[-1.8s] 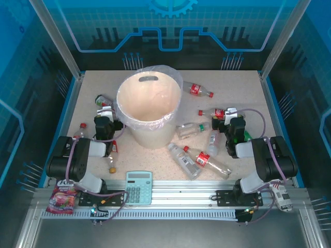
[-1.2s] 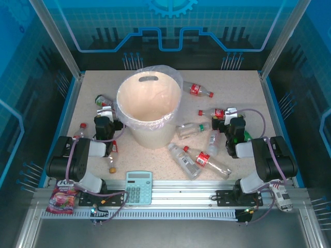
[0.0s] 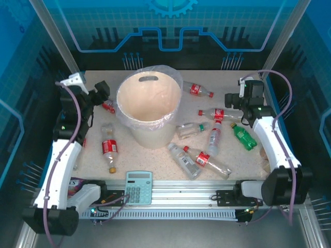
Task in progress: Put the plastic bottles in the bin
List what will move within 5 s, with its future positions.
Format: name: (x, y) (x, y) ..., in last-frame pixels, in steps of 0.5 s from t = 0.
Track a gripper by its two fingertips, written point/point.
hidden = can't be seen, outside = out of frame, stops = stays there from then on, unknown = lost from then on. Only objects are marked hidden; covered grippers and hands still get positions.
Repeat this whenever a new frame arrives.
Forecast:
green bottle with yellow cap: (244, 137) (244, 137) (243, 138) (242, 136) (242, 132) (228, 110) (188, 91) (156, 95) (153, 104) (154, 116) (153, 121)
robot's left gripper: (86, 90)/(103, 83) (112, 89)/(129, 87) (121, 92)/(136, 91) (124, 92)/(137, 92) (124, 92)/(137, 91) (121, 89)/(136, 88) (108, 80)/(122, 79) (118, 99)/(125, 98) (125, 97)/(130, 96) (126, 93)/(130, 92) (126, 90)/(130, 90)
robot's right gripper: (230, 98)/(251, 97) (232, 122)/(250, 121) (231, 135)/(249, 135) (233, 136)/(245, 136) (235, 131)/(246, 131) (220, 105)/(231, 104) (177, 90)/(186, 83) (139, 96)/(146, 89) (144, 107)/(152, 100) (147, 113)/(157, 104) (148, 103)/(162, 88)

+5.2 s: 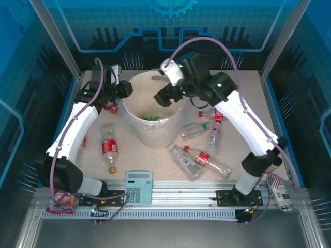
green bottle with yellow cap: (154, 120) (155, 116) (155, 116) (155, 116) (155, 116) (155, 116) (155, 116) (155, 116) (157, 115) (162, 112) (162, 112)
water bottle with red cap: (214, 139) (214, 139) (214, 139) (214, 139) (217, 127) (222, 107) (190, 82) (162, 83) (154, 100) (153, 116) (153, 117)
robot's right gripper: (158, 96)/(173, 81) (213, 118)/(231, 116) (211, 137)/(224, 138) (208, 138)/(221, 140) (210, 138)/(220, 140) (216, 114)/(226, 114) (187, 74)/(198, 70) (149, 87)/(157, 82) (148, 103)/(157, 98) (146, 111)/(158, 101) (146, 100)/(160, 88)

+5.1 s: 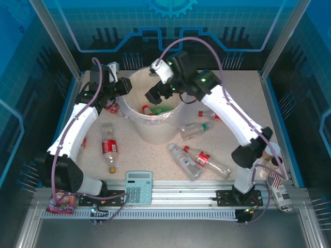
clear cola bottle with red label: (208, 162) (208, 162) (208, 162) (209, 162) (211, 160) (215, 156) (221, 144) (220, 108) (199, 68) (161, 73) (150, 90)
robot's right gripper: (148, 95)/(162, 82) (191, 113)/(208, 101) (202, 151)/(219, 146) (199, 158)/(215, 154) (199, 159)/(215, 156) (205, 154)/(217, 152) (213, 144)/(225, 143) (215, 104)/(227, 103) (191, 64)/(202, 61) (147, 75)/(155, 70) (142, 92)/(149, 88)

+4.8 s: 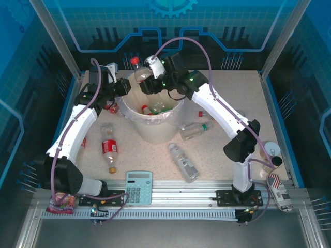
clear cola bottle with red label: (148, 86) (152, 97) (156, 108) stops
clear bottle with white cap: (184, 163) (184, 163) (184, 163) (184, 163) (184, 163) (184, 163) (184, 163) (184, 163) (186, 162) (193, 154) (208, 128)
robot's right gripper: (141, 86)/(148, 82) (144, 101)/(151, 96) (143, 106)/(154, 97) (142, 101)/(155, 90) (161, 89)/(178, 74) (188, 131)/(205, 122) (187, 162)/(203, 157) (176, 168)/(191, 162) (178, 167)/(190, 163) (186, 161)/(196, 158) (207, 129)/(218, 128)

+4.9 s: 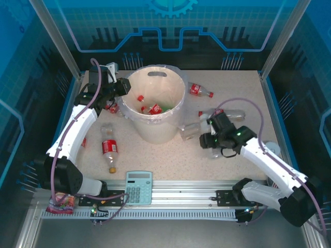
clear bottle with white cap: (210, 137) (199, 91) (169, 77) (149, 90) (148, 101) (149, 108) (147, 112) stops
robot's right gripper: (204, 141)/(214, 140) (202, 93)/(213, 90) (156, 76)/(167, 70) (143, 101)/(152, 94) (144, 109)/(153, 102) (143, 112)/(154, 104) (141, 113)/(155, 102) (144, 101)/(159, 86) (169, 87)/(187, 72) (200, 81)/(218, 73) (195, 93)/(210, 88)

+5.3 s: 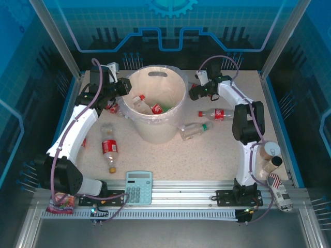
clear cola bottle with red label: (192, 89) (192, 86) (192, 84) (192, 83) (199, 78) (200, 74) (182, 77) (164, 80) (151, 85) (155, 100) (156, 105)
robot's right gripper: (192, 95)/(207, 90) (191, 95)/(204, 90) (191, 98)/(201, 94) (195, 97)/(201, 95) (198, 101)/(203, 99) (210, 89)/(215, 88) (204, 78)/(210, 75) (173, 91)/(177, 86) (168, 99)/(171, 93) (166, 102)/(172, 92) (165, 101)/(171, 91)

